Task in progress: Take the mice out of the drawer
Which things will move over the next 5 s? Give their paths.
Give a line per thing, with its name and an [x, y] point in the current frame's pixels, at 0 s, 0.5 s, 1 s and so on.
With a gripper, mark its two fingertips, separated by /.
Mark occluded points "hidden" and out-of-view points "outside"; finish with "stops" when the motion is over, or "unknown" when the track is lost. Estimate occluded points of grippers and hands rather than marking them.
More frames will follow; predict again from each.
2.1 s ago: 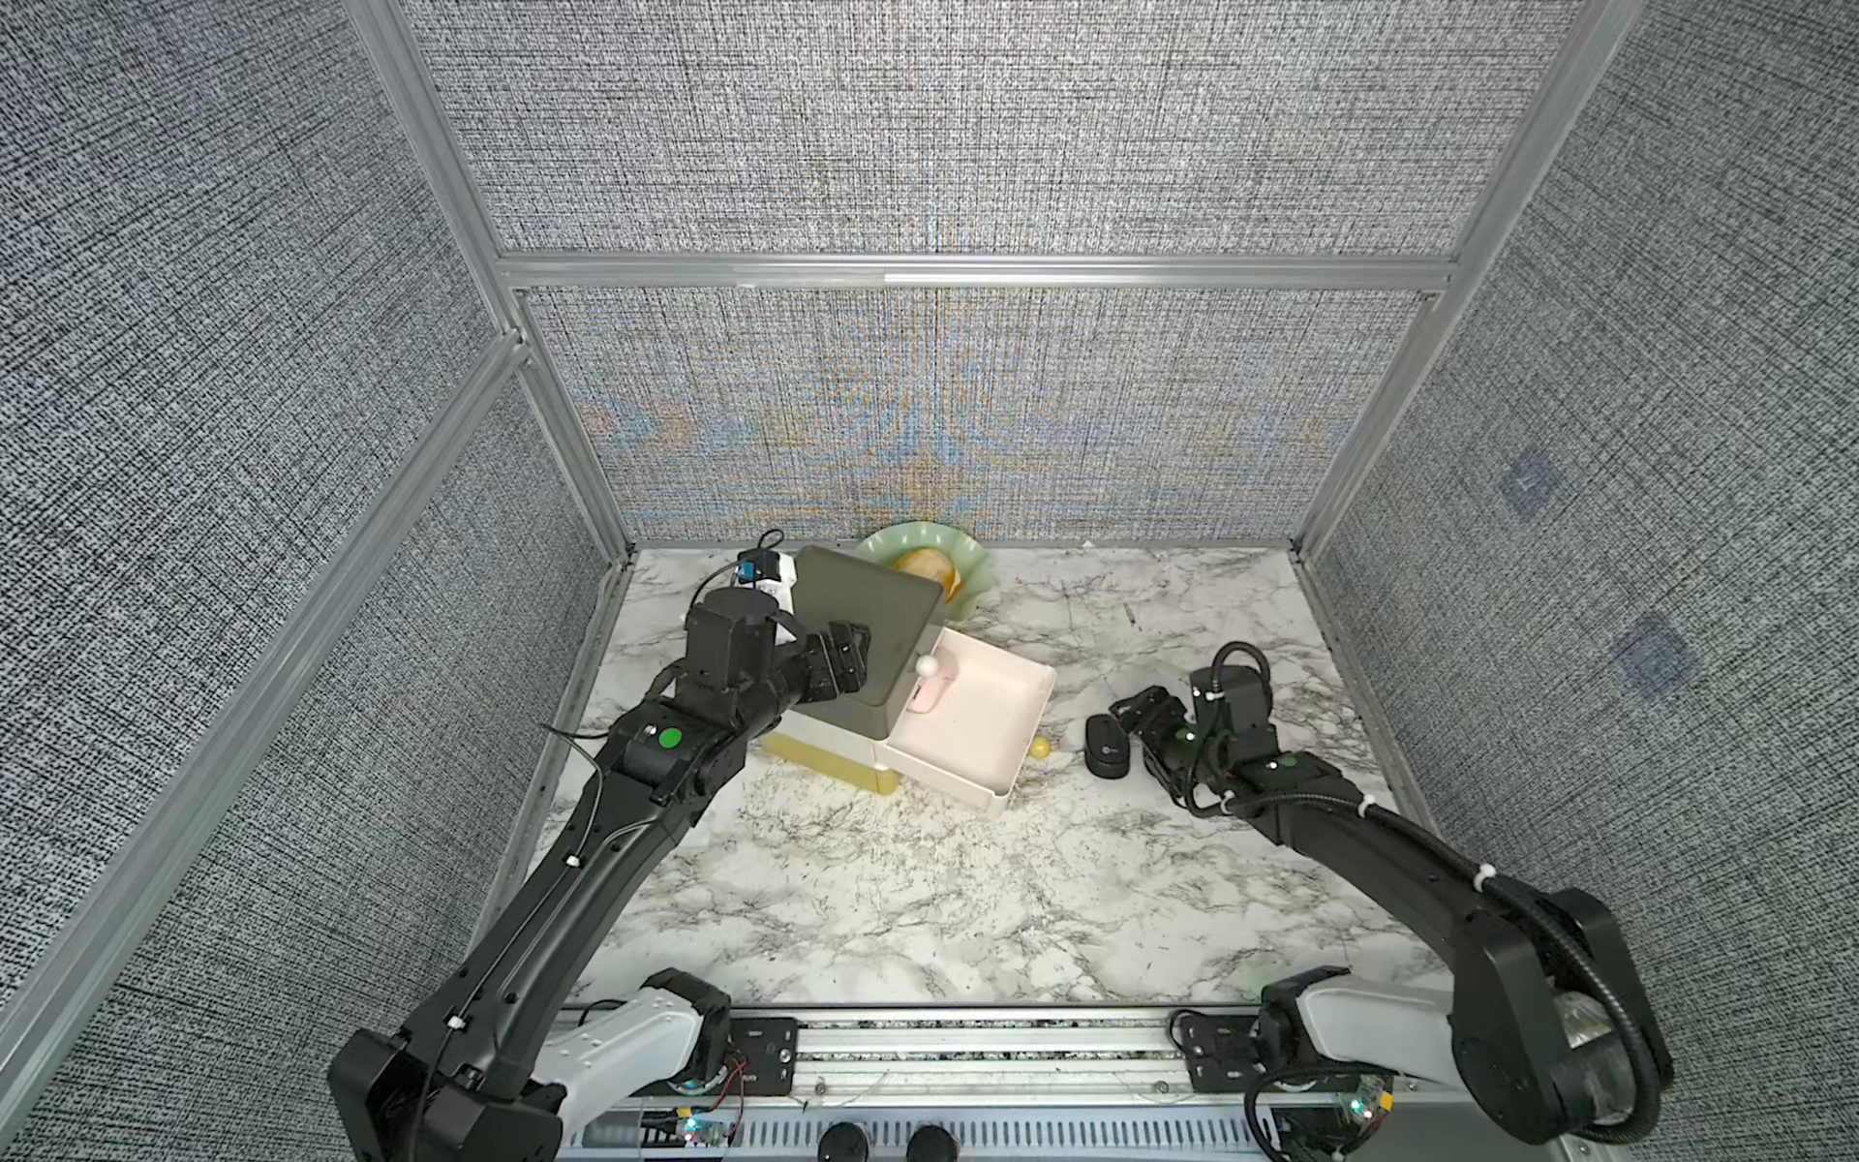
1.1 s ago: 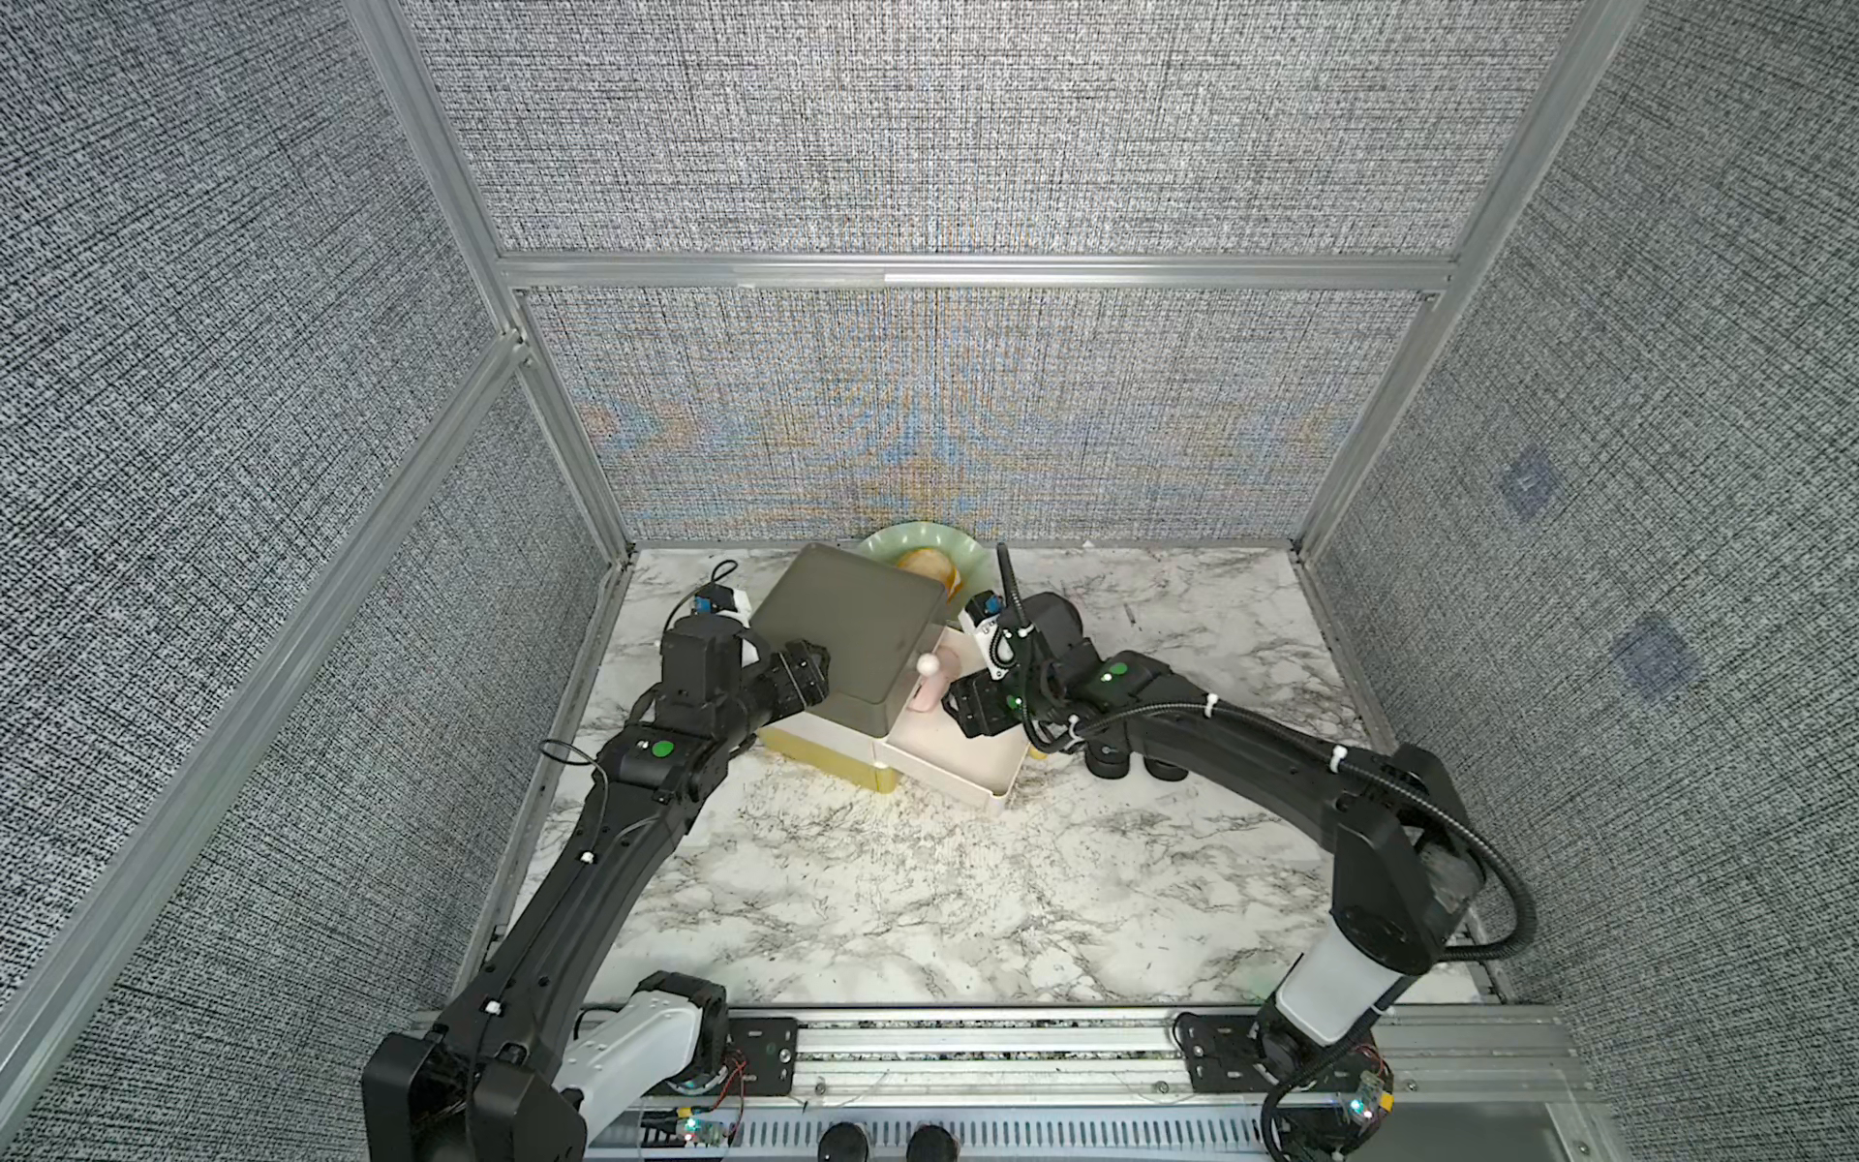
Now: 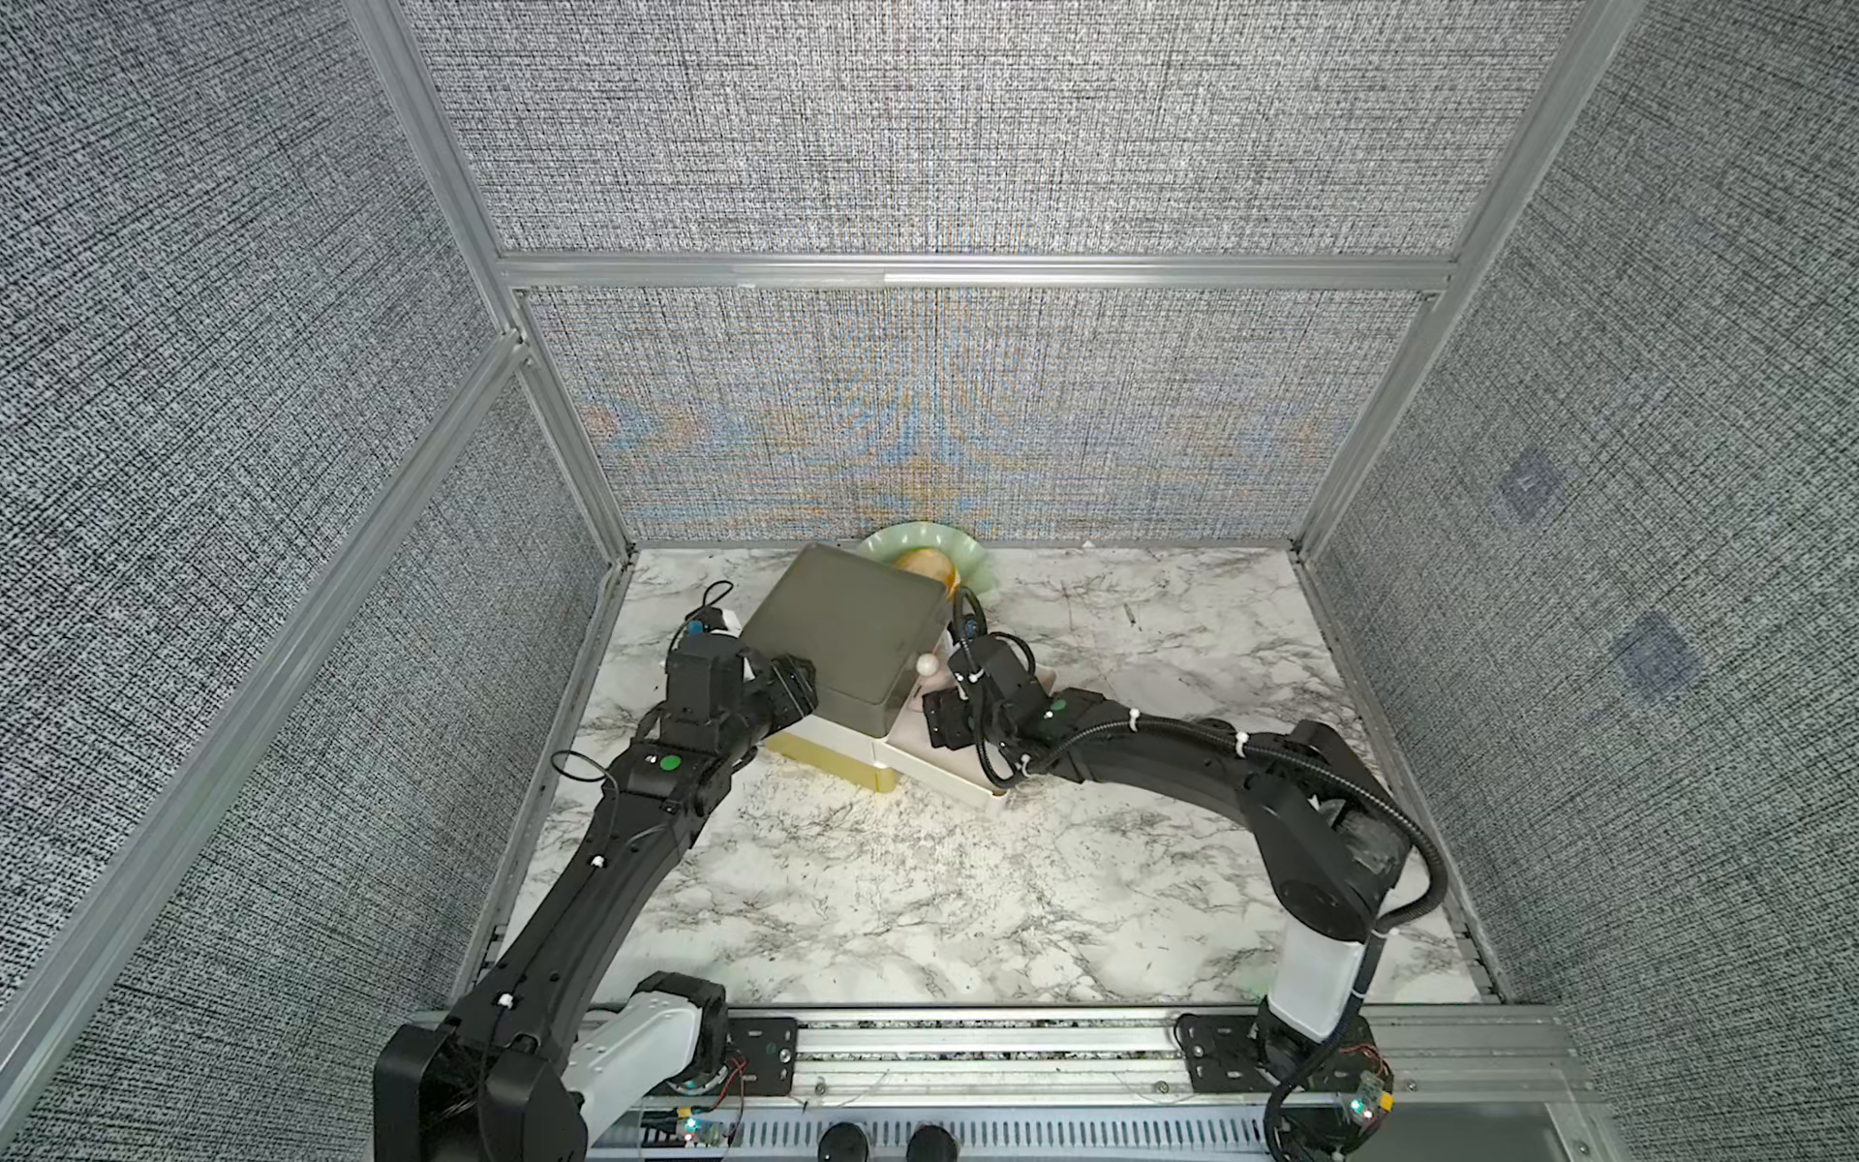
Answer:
pink mouse: [929, 686] [929, 686] [929, 686] [929, 686] [935, 686] [935, 686] [939, 684] [944, 683] [964, 671] [1049, 691] [1107, 787]
robot's left gripper: [768, 688]/[809, 667] [764, 688]/[805, 667] [769, 686]/[809, 665] [763, 684]/[803, 663] [763, 683]/[803, 662] [764, 684]/[804, 663] [764, 684]/[804, 663] [764, 684]/[804, 663] [765, 684]/[805, 663] [777, 683]/[821, 663] [807, 705]/[851, 691]
robot's right gripper: [927, 705]/[979, 691] [934, 707]/[988, 693] [910, 711]/[962, 694] [942, 707]/[997, 691] [956, 707]/[1013, 692] [924, 709]/[986, 695] [917, 701]/[974, 685] [929, 695]/[963, 685] [955, 695]/[991, 686] [1035, 718]/[1075, 712] [1104, 834]/[1145, 835]

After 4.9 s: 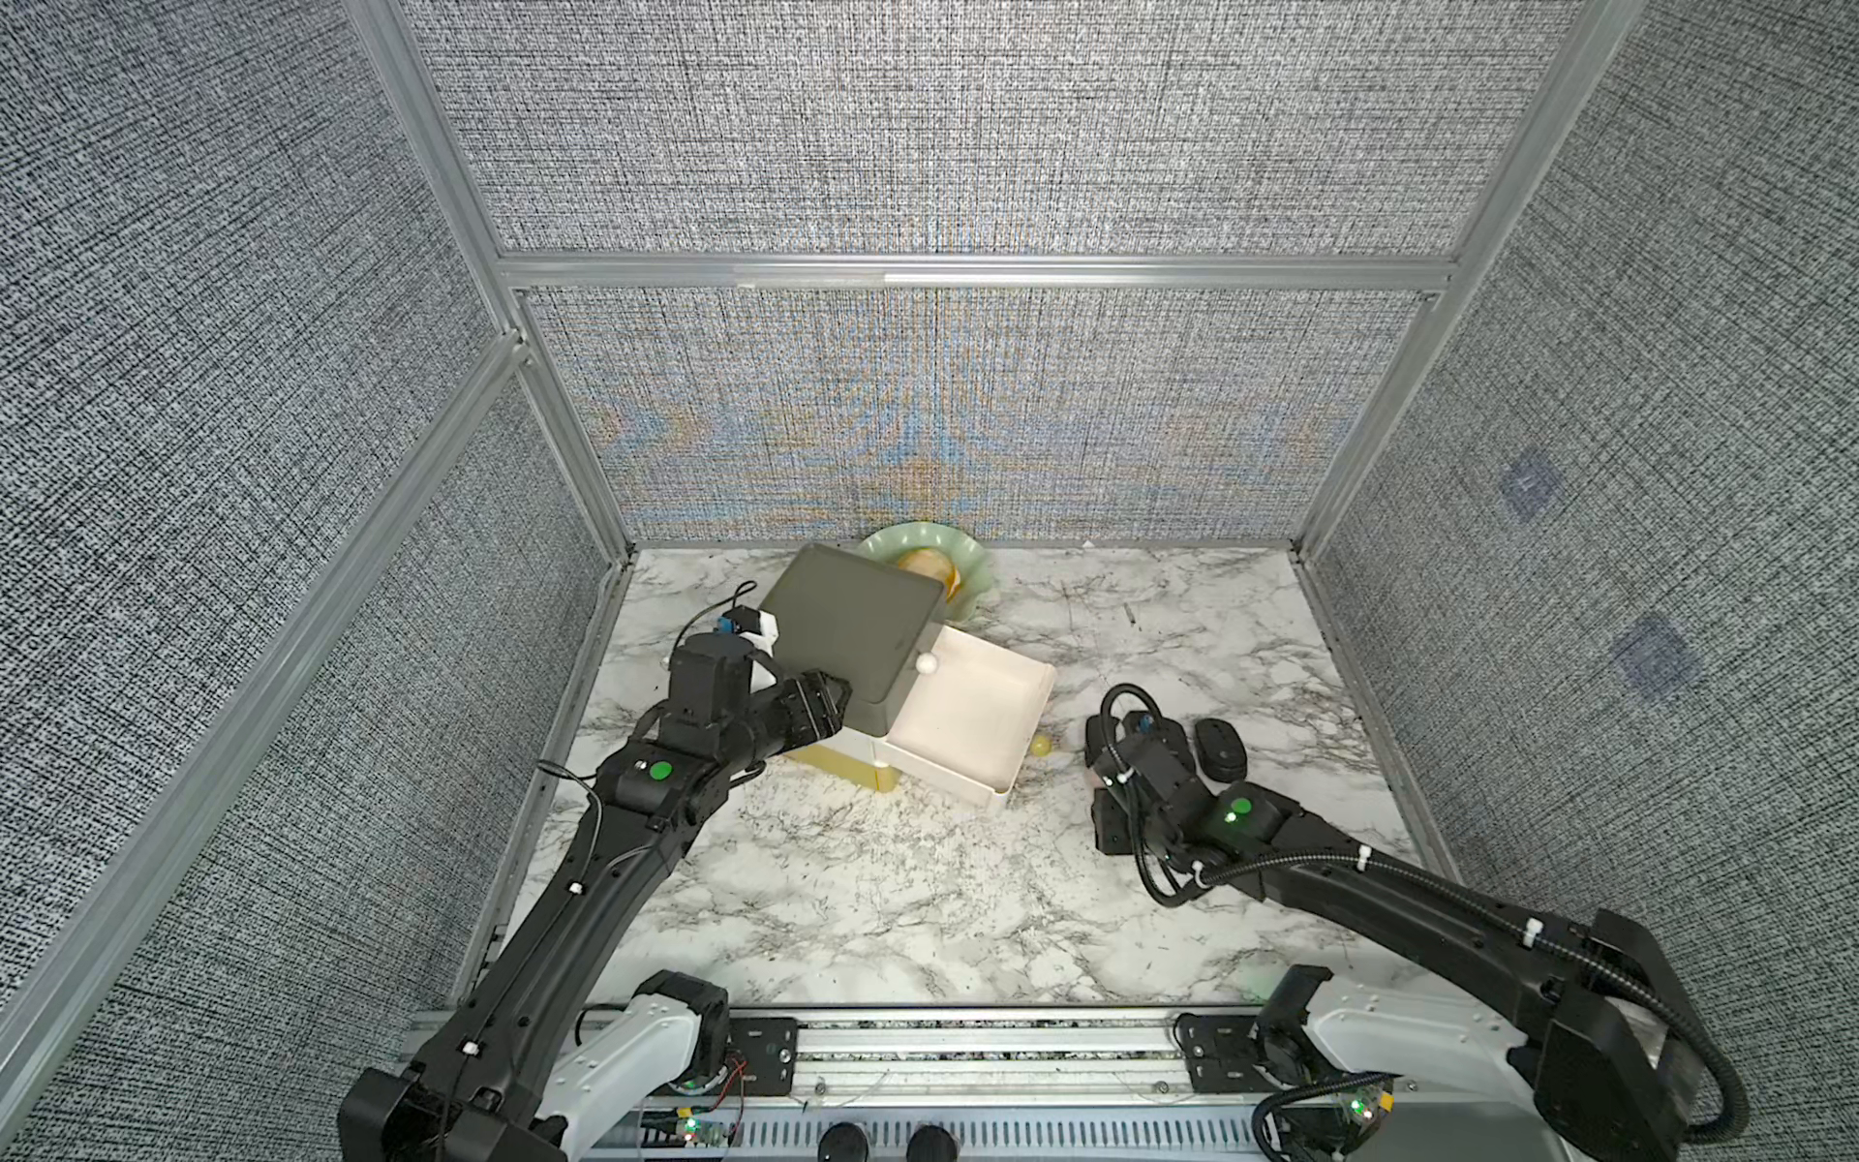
pink mouse: [1107, 787] hidden hidden [1115, 831] stops
white drawer: [967, 715] [967, 715] [967, 715] [967, 715] [953, 710] [909, 698] [863, 687] stops
robot's left gripper: [803, 701]/[848, 686] [811, 702]/[856, 688] [806, 684]/[854, 671] [751, 616]/[815, 603] [738, 611]/[802, 598] [747, 613]/[809, 606] [760, 629]/[817, 620] [744, 635]/[803, 622] [761, 636]/[817, 626] [780, 648]/[833, 639] [779, 639]/[832, 630]
robot's right gripper: [1096, 810]/[1138, 810] [1094, 839]/[1134, 842] [1083, 831]/[1140, 836] [1077, 762]/[1119, 770] [1039, 722]/[1073, 730] [990, 688]/[1021, 696] [938, 677]/[966, 685] [945, 683]/[972, 694] [949, 716]/[972, 734] [929, 713]/[945, 732] [928, 715]/[936, 726]

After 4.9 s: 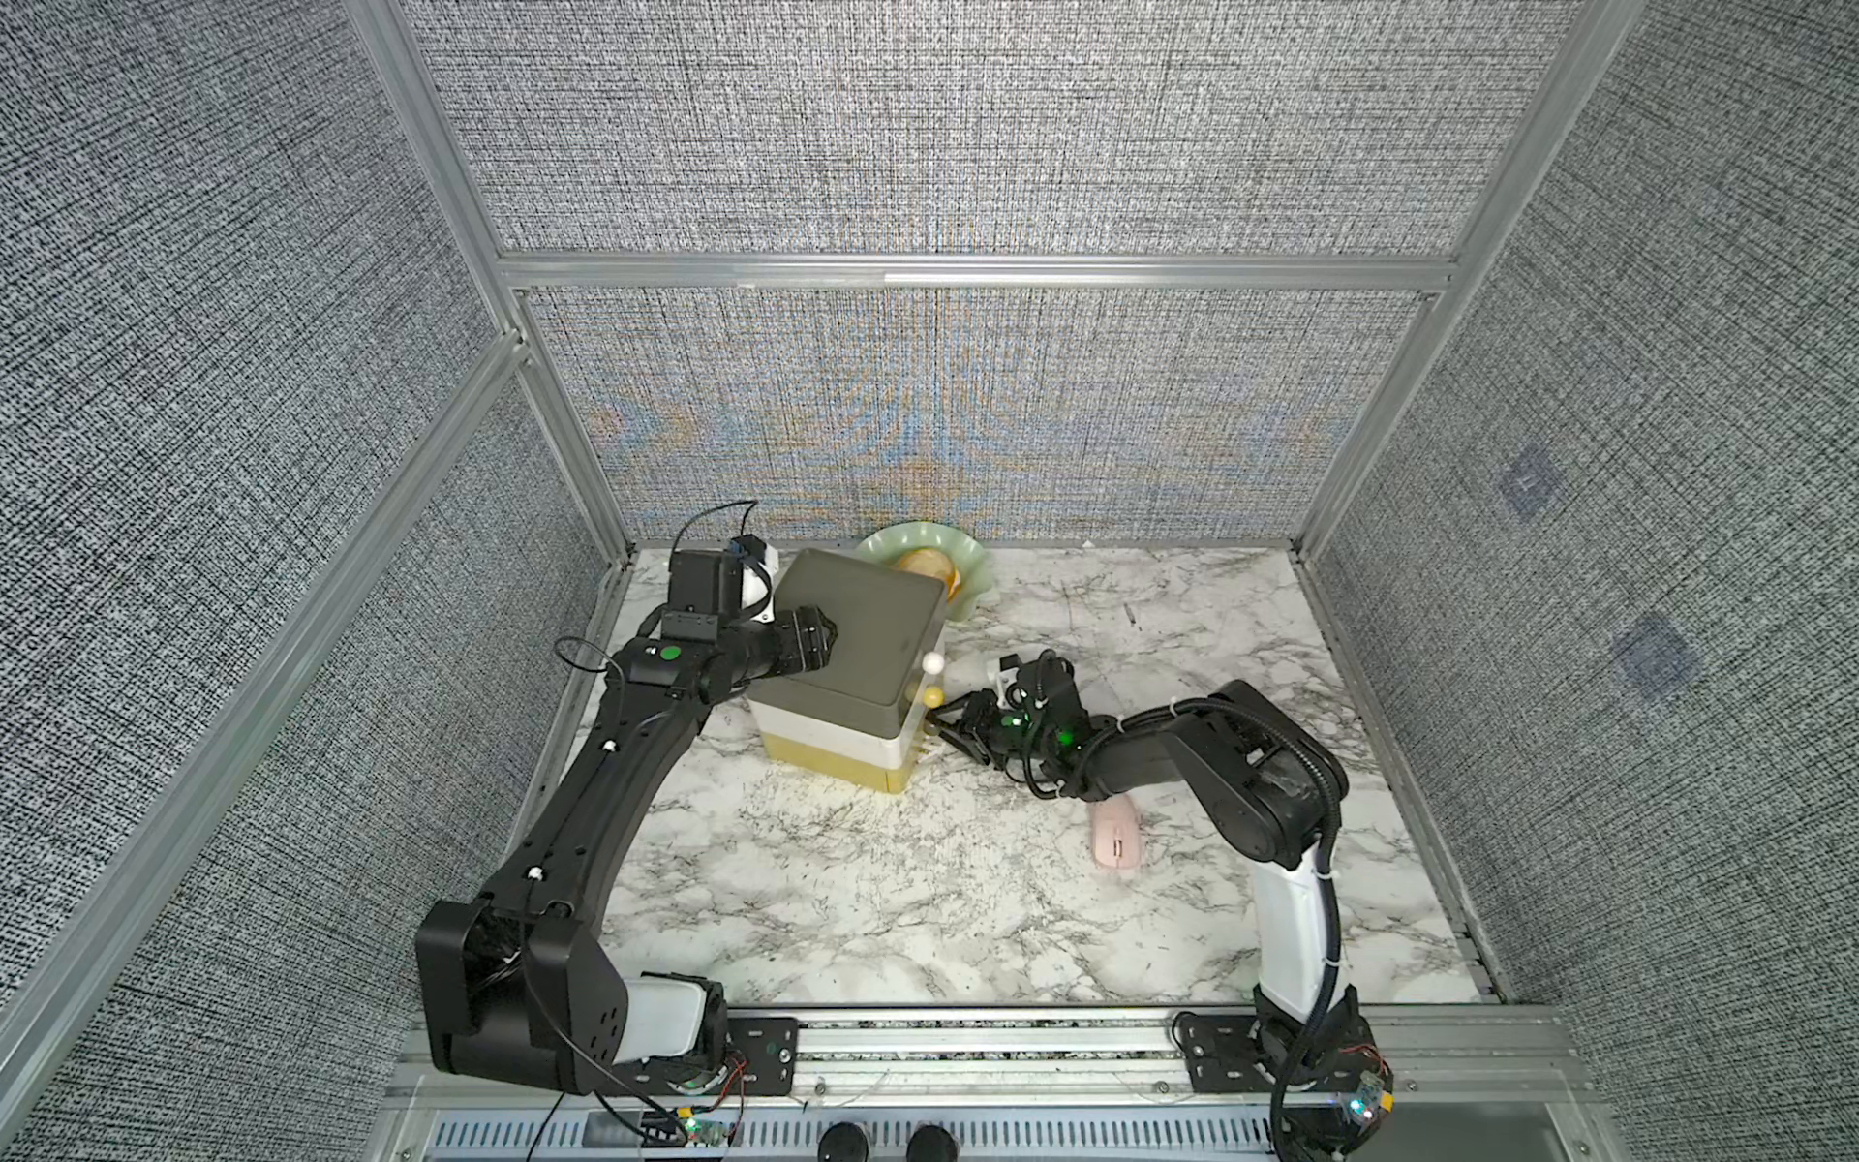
yellow drawer: [857, 712] [863, 712] [903, 723] [915, 727] [921, 729] [923, 730] [929, 731] [936, 733] [947, 737] [957, 739] [964, 741]
black mouse: hidden hidden hidden hidden [903, 715] [906, 715] [911, 717] [918, 718] [927, 720] [937, 723] [944, 726]
robot's right gripper: [928, 715]/[938, 729] [933, 717]/[938, 725] [972, 735]/[978, 743] [990, 737]/[1008, 757] [972, 716]/[1012, 735] [975, 726]/[1026, 729] [1025, 742]/[1079, 740] [991, 725]/[1045, 721] [1001, 745]/[1055, 738] [1031, 743]/[1087, 736] [957, 745]/[1001, 721]

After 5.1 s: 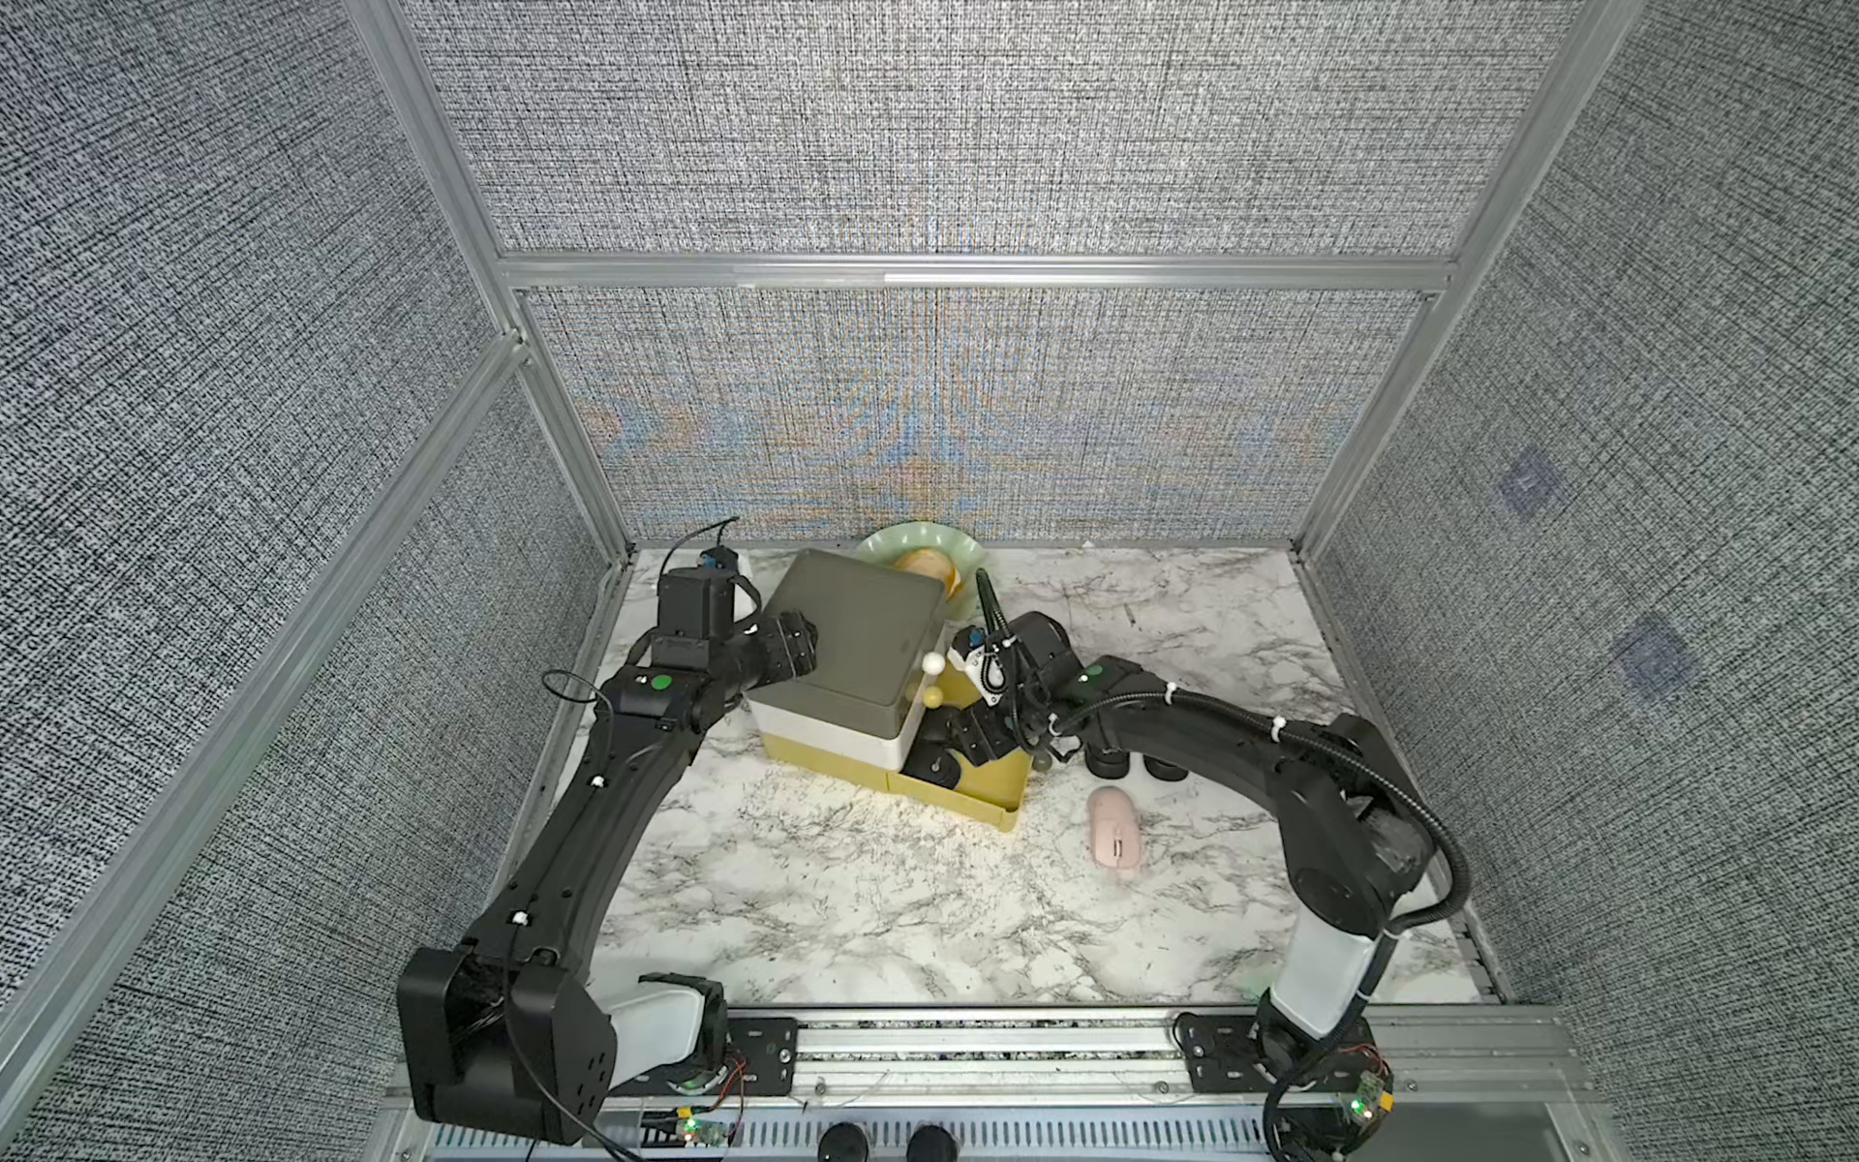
black mouse: [944, 726] [944, 726] [943, 725] [942, 724] [939, 719] [938, 715] [944, 706] [950, 703] [970, 688] [1042, 707] [1136, 773]
robot's left gripper: [758, 646]/[814, 632] [762, 646]/[817, 631] [763, 645]/[818, 631] [762, 646]/[817, 631] [758, 643]/[814, 628] [755, 641]/[810, 624] [751, 641]/[806, 623] [751, 641]/[805, 624] [745, 638]/[805, 620] [761, 642]/[828, 630] [853, 676]/[920, 678]
robot's right gripper: [951, 740]/[993, 713] [941, 740]/[979, 706] [932, 743]/[969, 709] [930, 738]/[962, 709] [920, 734]/[955, 701] [928, 733]/[955, 708] [928, 720]/[963, 694] [936, 715]/[965, 694] [958, 702]/[987, 688] [1033, 697]/[1068, 692] [1139, 785]/[1178, 792]

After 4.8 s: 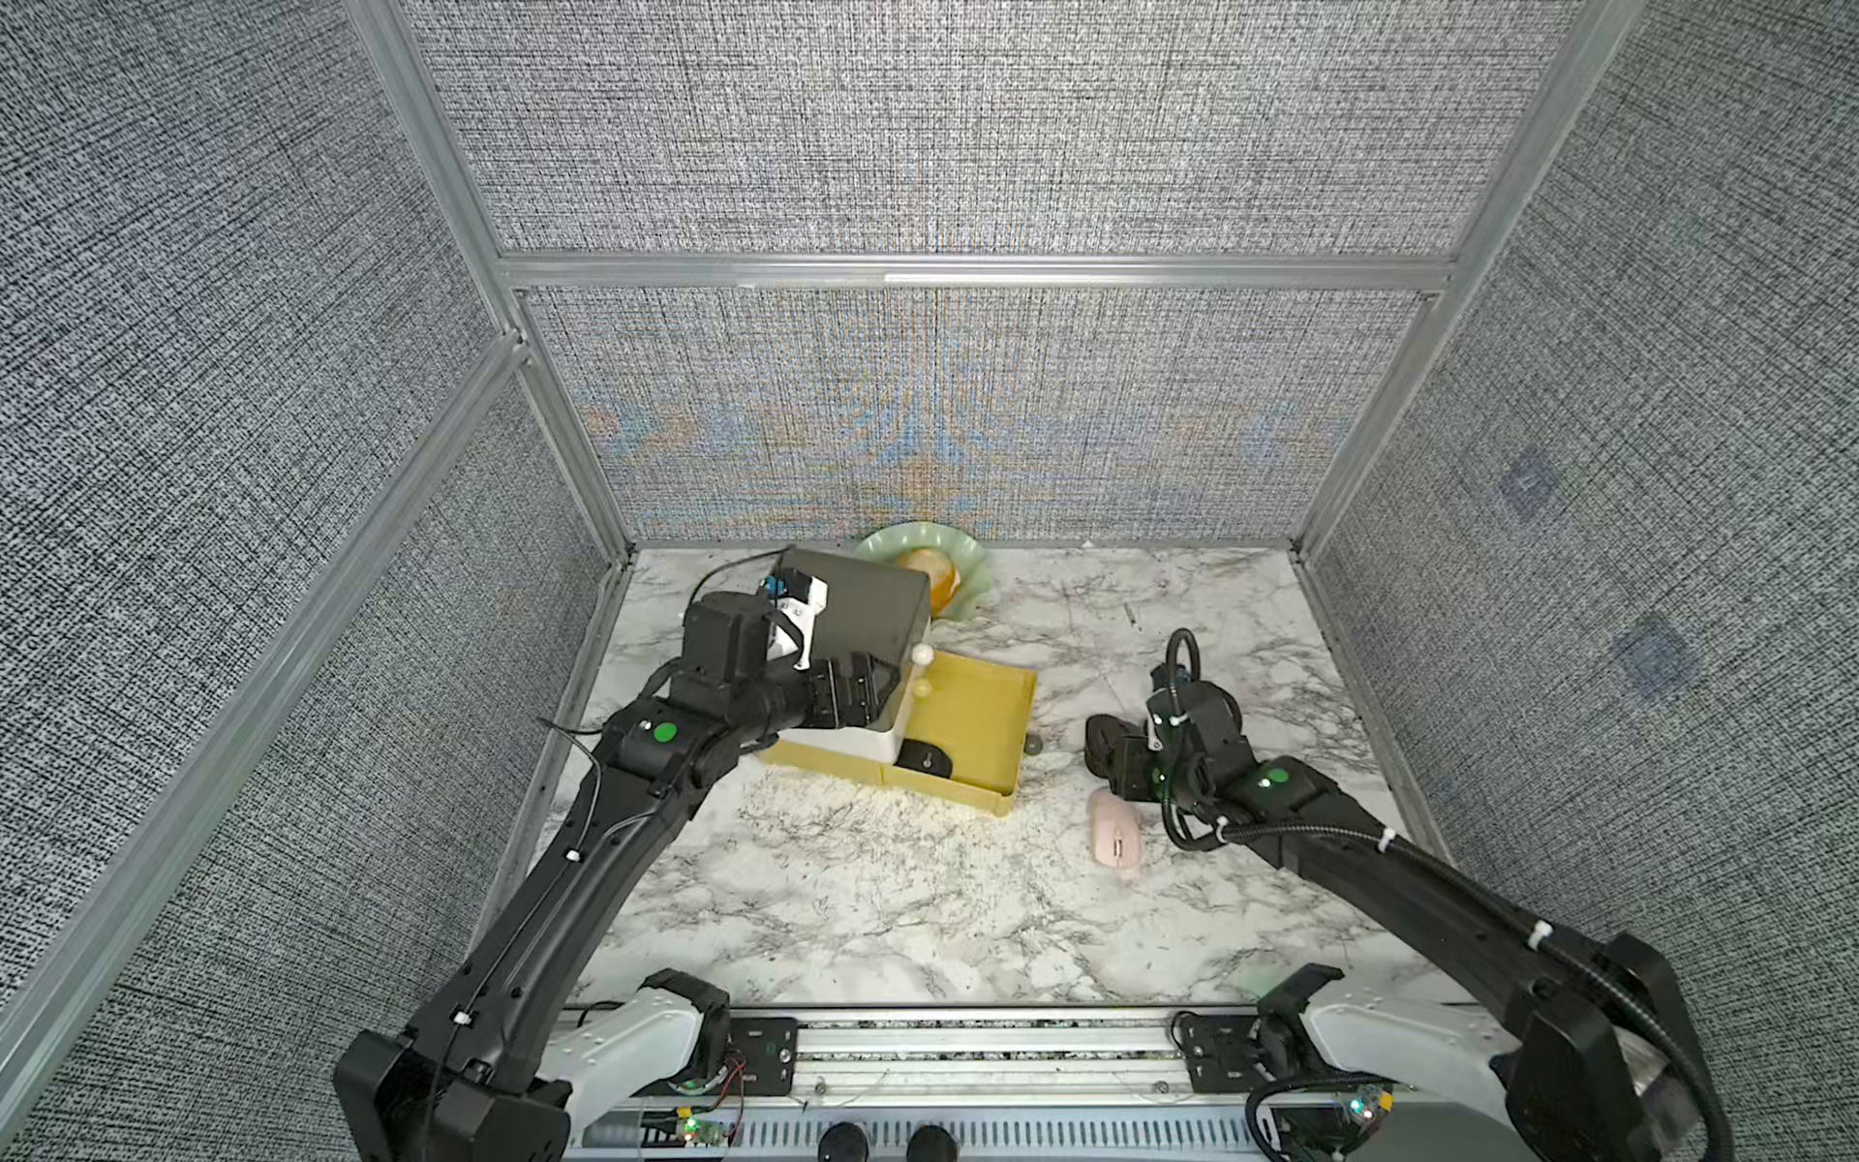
black mouse: [1110, 744] [1176, 816] stops
robot's left gripper: [827, 673]/[896, 672] [859, 684]/[924, 685] [857, 687]/[923, 691] [853, 685]/[919, 688] [851, 685]/[918, 687] [848, 671]/[917, 673] [797, 651]/[873, 647] [761, 686]/[830, 667] stops
robot's right gripper: [1107, 755]/[1145, 758] [1164, 820]/[1205, 831] [1164, 838]/[1204, 850] [1156, 832]/[1205, 847] [1155, 822]/[1194, 831] [1147, 811]/[1197, 822] [1053, 719]/[1099, 712] [943, 751]/[976, 726] [923, 767]/[952, 738] [936, 751]/[966, 721] [935, 751]/[964, 717]

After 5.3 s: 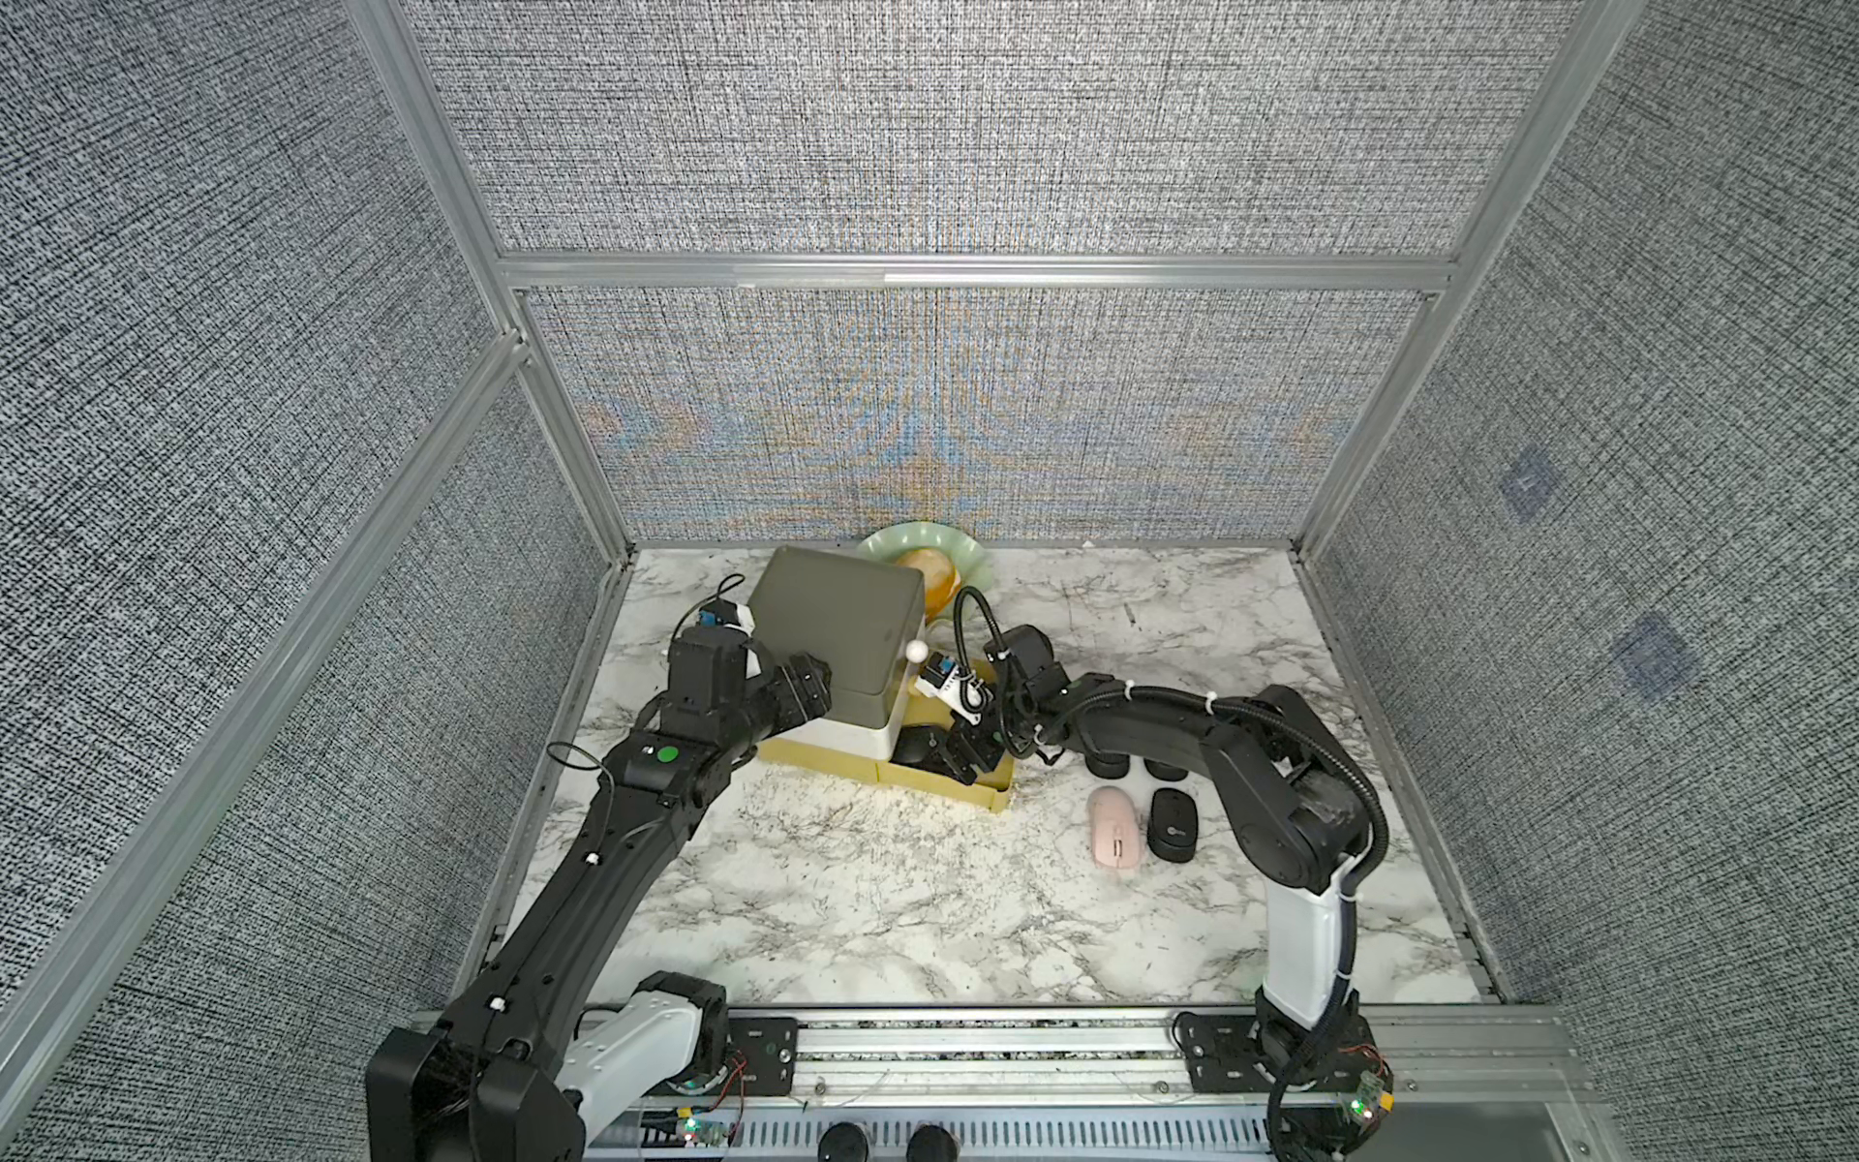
black mouse: [921, 747] [915, 749] [915, 748] [919, 739] [925, 729] [927, 729] [938, 720] [953, 709] [1000, 706] [1064, 764] [1051, 828]
robot's left gripper: [770, 691]/[827, 669] [768, 692]/[825, 668] [767, 692]/[823, 668] [766, 693]/[822, 670] [765, 693]/[821, 668] [765, 692]/[821, 668] [767, 689]/[823, 665] [765, 683]/[821, 659] [776, 675]/[837, 653] [811, 684]/[870, 668] [810, 691]/[870, 676]
robot's right gripper: [924, 764]/[951, 720] [919, 771]/[938, 727] [912, 770]/[930, 725] [921, 752]/[936, 723] [933, 744]/[951, 718] [931, 756]/[955, 719] [922, 746]/[941, 715] [939, 736]/[958, 713] [990, 707]/[1019, 693] [1043, 776]/[1080, 770] [1034, 835]/[1072, 832]

